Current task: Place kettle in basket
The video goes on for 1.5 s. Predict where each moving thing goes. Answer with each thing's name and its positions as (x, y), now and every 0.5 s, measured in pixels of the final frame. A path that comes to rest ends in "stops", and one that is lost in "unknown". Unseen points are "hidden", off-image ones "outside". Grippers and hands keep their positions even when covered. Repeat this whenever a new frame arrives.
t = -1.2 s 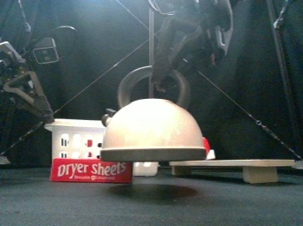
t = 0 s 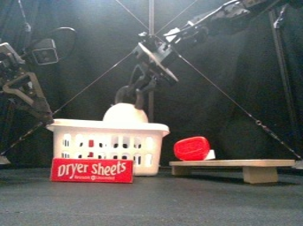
white toy kettle: (126, 115) (128, 139) (129, 146) (128, 151)
robot's right gripper: (137, 84) (135, 108) (134, 114) (134, 115)

